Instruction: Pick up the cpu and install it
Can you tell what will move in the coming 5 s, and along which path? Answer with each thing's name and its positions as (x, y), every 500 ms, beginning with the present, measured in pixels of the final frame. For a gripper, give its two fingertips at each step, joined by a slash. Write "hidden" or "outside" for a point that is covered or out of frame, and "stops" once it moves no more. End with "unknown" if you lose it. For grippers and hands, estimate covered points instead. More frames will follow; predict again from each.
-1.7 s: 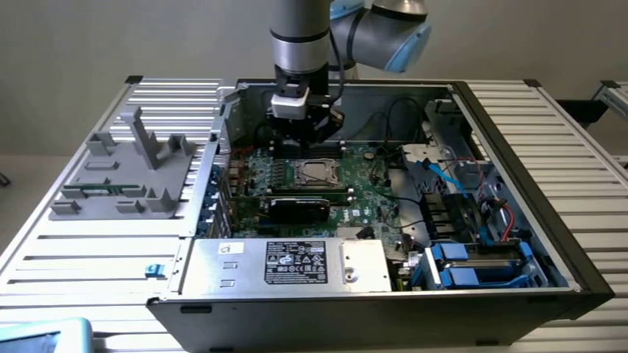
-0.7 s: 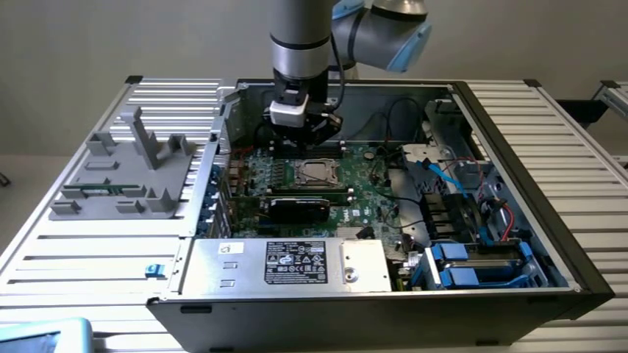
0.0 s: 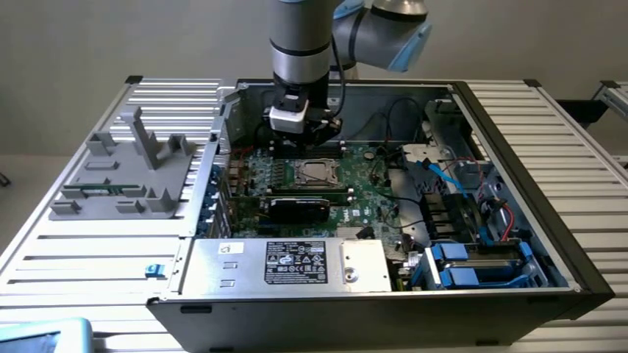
gripper: (302, 154)/(303, 154) (301, 156)/(302, 156) (301, 157)/(302, 157) (301, 160)/(302, 160) (301, 163)/(301, 163) (300, 166)/(301, 166) (300, 168)/(300, 169) (299, 171)/(300, 171) stops

